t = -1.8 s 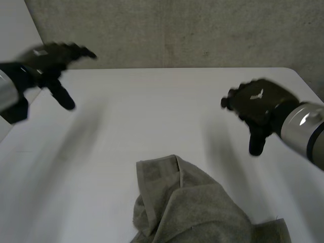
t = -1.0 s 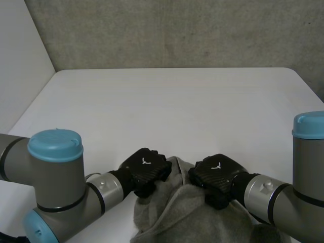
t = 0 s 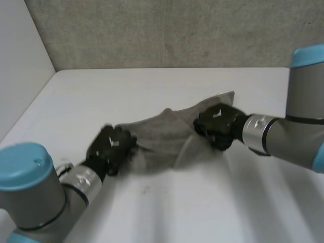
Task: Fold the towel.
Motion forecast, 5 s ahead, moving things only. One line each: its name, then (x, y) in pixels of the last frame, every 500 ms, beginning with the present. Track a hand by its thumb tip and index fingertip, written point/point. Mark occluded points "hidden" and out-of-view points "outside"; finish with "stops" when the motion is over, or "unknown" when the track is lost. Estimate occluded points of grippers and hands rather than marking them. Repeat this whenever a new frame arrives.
gray towel: (174, 134) (172, 144) (172, 144) (172, 144) (165, 134) (158, 124) (151, 113) (174, 130) (177, 153) (174, 150) (165, 140)
left hand: (124, 158)/(134, 146) (111, 152)/(139, 105) (150, 154)/(171, 123) (157, 153)/(168, 141) (145, 130)/(155, 120) (133, 107)/(142, 98) (121, 85)/(129, 77) (110, 107)/(117, 99) (109, 123)/(114, 116) (105, 131)/(110, 123) (101, 139)/(107, 131)
right hand: (212, 142)/(199, 132) (222, 156)/(205, 127) (222, 184)/(205, 145) (221, 187)/(205, 147) (219, 157)/(206, 127) (217, 127)/(208, 108) (215, 98)/(209, 89) (235, 93)/(226, 75) (234, 166)/(218, 131) (235, 198)/(220, 167) (235, 176)/(222, 152)

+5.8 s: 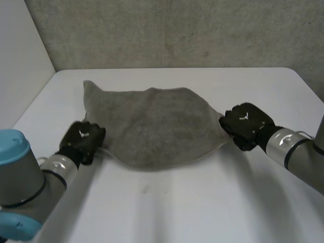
gray towel: (151, 125) (159, 125) (176, 119) (188, 109) (193, 110) (164, 138) (153, 96) (165, 53) (167, 121) (170, 120) (171, 120)
left hand: (95, 153)/(101, 144) (100, 171)/(113, 147) (103, 178)/(119, 143) (120, 173)/(130, 147) (98, 130)/(102, 117) (61, 122)/(69, 109) (77, 172)/(90, 158) outside (92, 146)/(102, 131) (97, 155)/(109, 131) (94, 153)/(105, 129)
right hand: (235, 140)/(225, 128) (254, 111)/(247, 100) (269, 72)/(265, 62) (270, 46)/(266, 35) (265, 54)/(260, 42) (251, 133)/(243, 122) (242, 178)/(233, 167) outside (249, 140)/(241, 130) (268, 135)/(264, 127) (273, 138)/(269, 131)

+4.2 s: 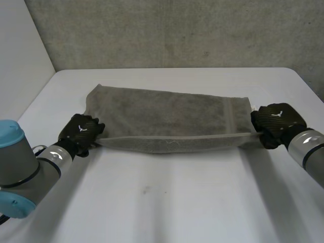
gray towel: (170, 120) (171, 120) (171, 120) (171, 123) (171, 140) (169, 151) (166, 152) (166, 152) (203, 157) (218, 161) (205, 162)
left hand: (90, 150)/(100, 135) (102, 157)/(115, 128) (88, 150)/(99, 129) (80, 143)/(89, 130) (97, 136)/(105, 125) (104, 127)/(116, 112) (96, 120)/(111, 86) (98, 136)/(107, 87) (99, 142)/(107, 91) (113, 149)/(124, 100) (138, 164)/(154, 118)
right hand: (262, 139)/(257, 130) (272, 133)/(269, 126) (273, 141)/(268, 134) (272, 145)/(266, 136) (261, 131)/(254, 118) (255, 119)/(248, 102) (261, 129)/(251, 99) (271, 153)/(263, 133) (288, 133)/(281, 118) (286, 131)/(278, 114) (267, 159)/(260, 144)

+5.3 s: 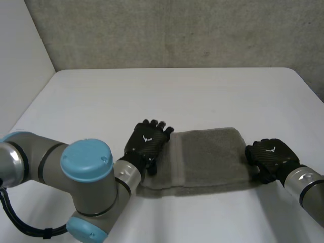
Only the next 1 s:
gray towel: (197, 162) (189, 162) (190, 162)
left hand: (153, 173)/(172, 130) (131, 170)/(148, 123) (104, 146)/(115, 94)
right hand: (256, 176)/(250, 162) (222, 156)/(210, 134) (148, 177)/(134, 154)

